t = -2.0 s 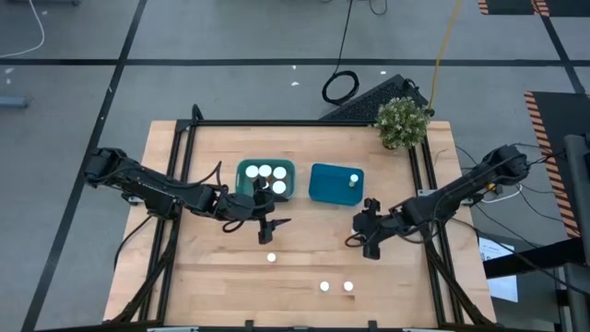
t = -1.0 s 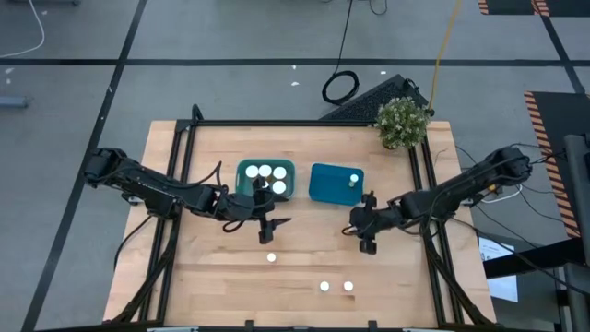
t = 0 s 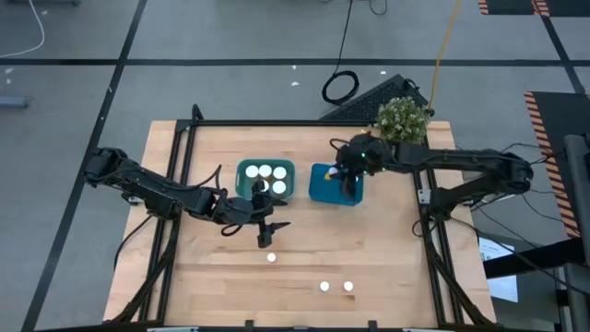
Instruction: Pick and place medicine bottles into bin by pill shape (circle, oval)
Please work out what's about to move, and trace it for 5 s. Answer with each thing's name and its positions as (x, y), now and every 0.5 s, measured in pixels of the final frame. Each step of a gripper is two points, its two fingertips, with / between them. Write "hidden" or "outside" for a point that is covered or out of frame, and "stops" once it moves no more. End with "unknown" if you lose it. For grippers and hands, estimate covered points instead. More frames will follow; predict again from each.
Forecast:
robot's left gripper: (287, 204)/(290, 222) (287, 205)/(290, 224) (287, 206)/(290, 224) (289, 205)/(291, 223) (289, 204)/(291, 222) (289, 204)/(291, 223) (288, 206)/(290, 224) (280, 224)/(280, 243) (259, 242)/(260, 260) (258, 246)/(259, 264) (266, 251)/(267, 268)
robot's right gripper: (329, 175)/(331, 169) (332, 174)/(334, 168) (332, 177)/(334, 171) (322, 176)/(324, 170) (319, 178)/(321, 172) (318, 176)/(322, 167) (327, 177)/(331, 167) (336, 207)/(337, 194) (339, 221)/(339, 207) stops

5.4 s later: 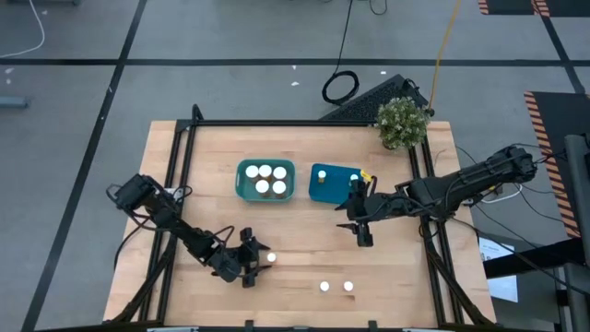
small amber bottle with white cap: (271, 257) (271, 257) (271, 255) (273, 249) (272, 241) (272, 237) hidden hidden hidden hidden hidden
robot's left gripper: (269, 249)/(271, 266) (274, 251)/(274, 264) (274, 255)/(274, 261) (276, 249)/(276, 256) (272, 237)/(272, 244) (269, 234)/(270, 241) stops
robot's right gripper: (337, 225)/(335, 210) (337, 225)/(335, 210) (335, 224)/(334, 210) (308, 232)/(310, 218) (277, 238)/(278, 224) (271, 238)/(272, 224) (269, 238)/(269, 223) (267, 238)/(268, 225) (268, 238)/(268, 228) stops

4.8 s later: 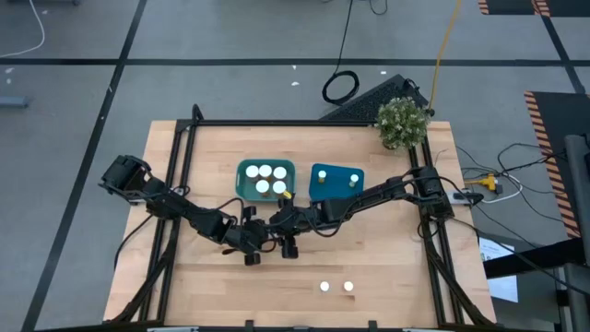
small amber bottle with white cap: hidden hidden hidden hidden hidden (303, 209) (316, 195) (336, 171) (336, 174) stops
robot's left gripper: (268, 232)/(268, 239) (268, 233)/(269, 240) (268, 233)/(268, 240) (269, 235)/(270, 242) (265, 233)/(267, 250) (261, 236)/(263, 253) (270, 238)/(271, 255) stops
robot's right gripper: (270, 240)/(269, 229) (270, 239)/(270, 232) (271, 241)/(270, 231) (271, 240)/(271, 232) (277, 240)/(276, 233) (296, 230)/(296, 223) (320, 187)/(322, 180) (335, 173)/(337, 167) (335, 176)/(337, 170) stops

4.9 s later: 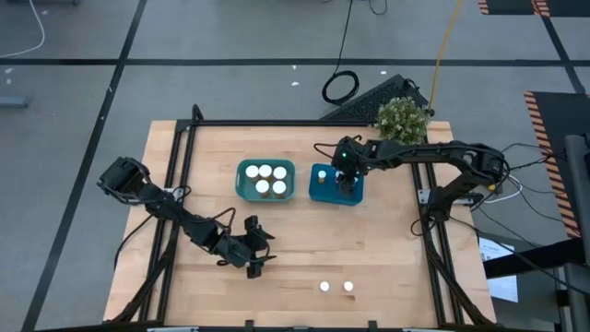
robot's left gripper: (275, 239)/(276, 256) (275, 239)/(276, 256) (276, 240)/(278, 257) (279, 243)/(280, 261) (278, 248)/(278, 267) (276, 258)/(275, 277) (295, 270)/(294, 288) (298, 264)/(298, 283) (296, 266)/(295, 285) stops
robot's right gripper: (336, 179)/(339, 171) (336, 176)/(340, 166) (344, 174)/(349, 164) (346, 216)/(347, 202) (341, 247)/(341, 232) (333, 269)/(332, 254) (335, 288)/(334, 273) (328, 296)/(328, 281) (320, 289)/(320, 275) (322, 297)/(321, 276) (326, 294)/(325, 274)

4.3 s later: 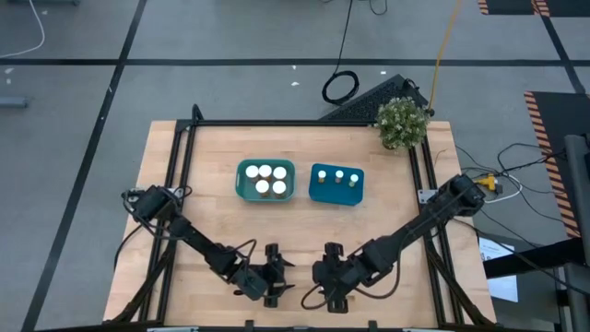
small amber bottle with white cap: hidden hidden hidden hidden hidden hidden hidden (320, 252) (317, 203) (322, 180) (327, 180)
robot's left gripper: (295, 266)/(294, 285) (294, 268)/(294, 286) (294, 268)/(294, 286) (294, 268)/(294, 286) (294, 267)/(294, 286) (294, 267)/(294, 286) (294, 266)/(294, 285) (282, 256)/(284, 276) (267, 245)/(270, 263) stops
robot's right gripper: (320, 293)/(319, 275) (325, 294)/(324, 274) (326, 294)/(324, 276) (324, 294)/(323, 279) (323, 292)/(322, 281) (323, 290)/(322, 282) (322, 287)/(321, 279) (319, 256)/(318, 248) (316, 208)/(317, 201) (322, 179)/(324, 172) (327, 184)/(328, 178)

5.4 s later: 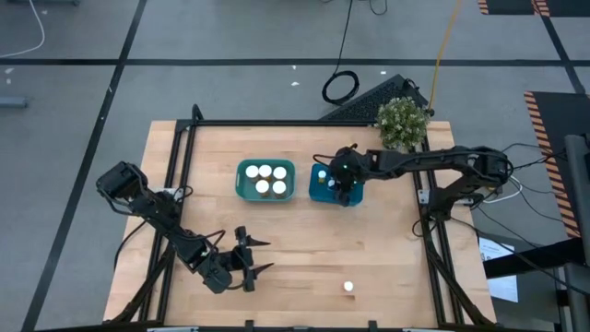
robot's right gripper: (329, 187)/(330, 181) (328, 188)/(330, 180) (325, 188)/(328, 179) (324, 189)/(327, 178) (336, 211)/(338, 198) (352, 252)/(353, 237) (358, 273)/(357, 258) (358, 292)/(357, 277) (357, 298)/(356, 283) (350, 295)/(348, 280) (347, 295)/(345, 280)

